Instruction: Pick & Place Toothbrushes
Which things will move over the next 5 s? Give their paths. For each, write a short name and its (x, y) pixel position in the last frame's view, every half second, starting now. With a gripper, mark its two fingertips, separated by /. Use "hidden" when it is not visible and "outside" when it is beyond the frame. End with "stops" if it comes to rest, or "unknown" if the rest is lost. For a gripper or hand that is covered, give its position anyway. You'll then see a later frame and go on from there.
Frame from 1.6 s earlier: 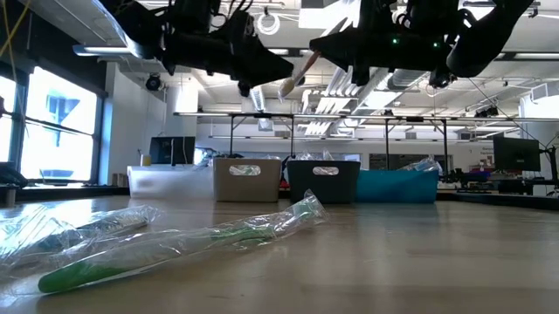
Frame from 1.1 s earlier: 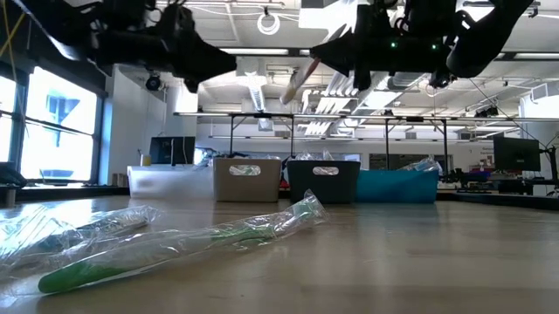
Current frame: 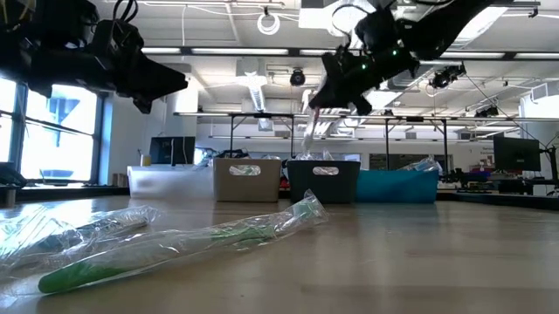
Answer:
wrapped pink toothbrush: (313, 120) (312, 136) (308, 152) (303, 166) stops
robot's right gripper: (311, 103)/(312, 104) (306, 142)/(306, 143) (305, 143)/(309, 146) (303, 122)/(309, 127) (306, 73)/(307, 75) (306, 62)/(306, 62) (308, 77)/(308, 77) (314, 82)/(314, 82) (321, 83)/(321, 83) (322, 75)/(322, 75) (322, 73)/(322, 73)

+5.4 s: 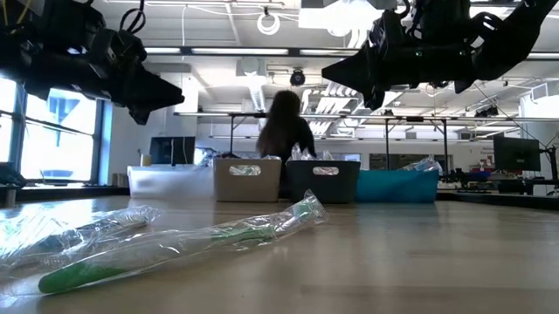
robot's left gripper: (185, 99)/(183, 93) (189, 56)/(185, 45) (174, 49)/(172, 42) (190, 25)/(190, 25) (217, 30)/(217, 30) (190, 52)/(190, 52) (164, 100)/(179, 86) (127, 139)/(173, 111) (123, 173)/(173, 151) (105, 212)/(159, 196) (89, 236)/(142, 227)
robot's right gripper: (322, 73)/(322, 73) (323, 73)/(323, 73) (336, 72)/(336, 73) (338, 84)/(338, 84) (341, 96)/(341, 96) (343, 101)/(343, 101) (342, 101)/(342, 101) (343, 102)/(343, 102) stops

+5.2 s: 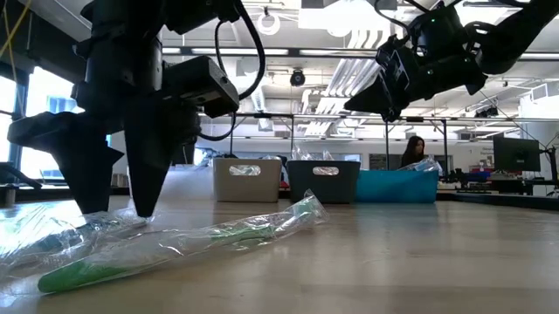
wrapped blue toothbrush: (70, 237) (58, 223) (58, 201) (56, 175) (66, 151) (148, 163) (243, 147) (299, 108) (320, 81) stops
robot's left gripper: (82, 237)/(129, 229) (87, 237)/(98, 236) (118, 219)/(121, 218) (87, 175)/(89, 175) (112, 153)/(113, 153) (200, 160)/(201, 159) (276, 130)/(276, 129) (316, 71)/(315, 70) (323, 48)/(323, 47) (323, 40)/(323, 39) (323, 40)/(323, 39)
robot's right gripper: (345, 106)/(345, 106) (345, 107)/(345, 107) (345, 107)/(345, 107) (347, 111)/(347, 111) (346, 108)/(346, 109) (353, 111)/(353, 111) (367, 98)/(367, 98) (359, 96)/(359, 96) (349, 82)/(348, 84) (335, 81)/(333, 90) (324, 83)/(323, 93)

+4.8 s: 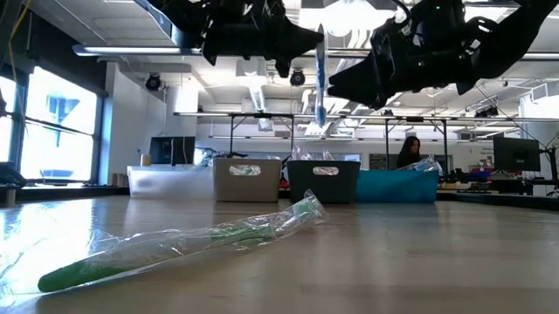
wrapped blue toothbrush: (321, 78) (321, 78) (320, 78) (320, 78) (320, 78) (320, 78) (321, 79) (335, 85) (355, 87) (369, 98) (381, 137)
robot's left gripper: (323, 40)/(323, 39) (323, 40)/(323, 39) (324, 40)/(323, 39) (323, 41)/(323, 40) (324, 48)/(323, 42) (323, 54)/(323, 42) (322, 56)/(322, 44) (298, 57)/(296, 46) (263, 73)/(260, 62) (242, 81)/(237, 69) (241, 76)/(235, 64)
robot's right gripper: (329, 81)/(328, 91) (320, 82)/(319, 91) (319, 78)/(319, 83) (319, 81)/(319, 81) (319, 80)/(319, 81) (319, 81)/(319, 81) (319, 83)/(319, 83) (335, 91)/(335, 91) (354, 94)/(355, 94) (370, 100)/(371, 100) (383, 143)/(383, 143)

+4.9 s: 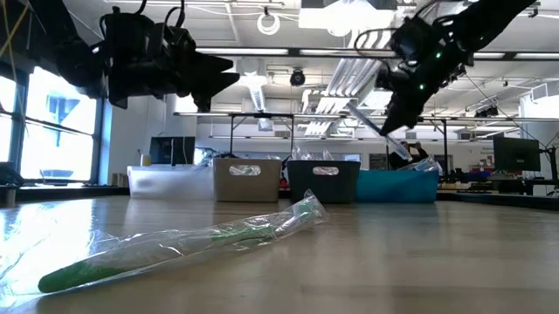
wrapped blue toothbrush: (380, 133) (382, 148) (385, 163) (389, 169) (394, 174) stops
robot's left gripper: (241, 77)/(235, 65) (241, 77)/(235, 65) (241, 77)/(235, 65) (241, 78)/(235, 65) (241, 78)/(235, 66) (241, 79)/(235, 66) (241, 80)/(236, 68) (241, 90)/(235, 77) (241, 95)/(236, 81) (246, 100)/(244, 85) (254, 100)/(256, 93)
robot's right gripper: (382, 132)/(382, 132) (385, 162)/(385, 162) (393, 166)/(393, 165) (400, 171)/(399, 171) (402, 172)/(398, 167) (396, 161)/(393, 156) (363, 123)/(363, 120) (344, 85)/(344, 86) (346, 58)/(344, 61) (346, 70)/(345, 70) (367, 62)/(367, 62)

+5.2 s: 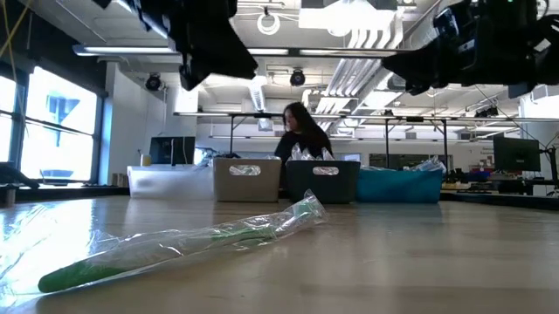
wrapped green toothbrush: (173, 248) (173, 248) (173, 248) (173, 248) (173, 248) (173, 248) (173, 248) (173, 248) (169, 229) (171, 193) (185, 113)
robot's left gripper: (254, 80)/(256, 72) (257, 30)/(260, 18) (272, 51)/(279, 38) (282, 105)/(292, 96) (275, 157)/(302, 141) (281, 172)/(314, 156) (282, 218)/(317, 208) (286, 220)/(317, 211) (298, 217)/(305, 215) (301, 210)/(301, 210) (292, 114)/(292, 114)
robot's right gripper: (380, 62)/(380, 62) (395, 60)/(395, 60) (394, 66)/(394, 66) stops

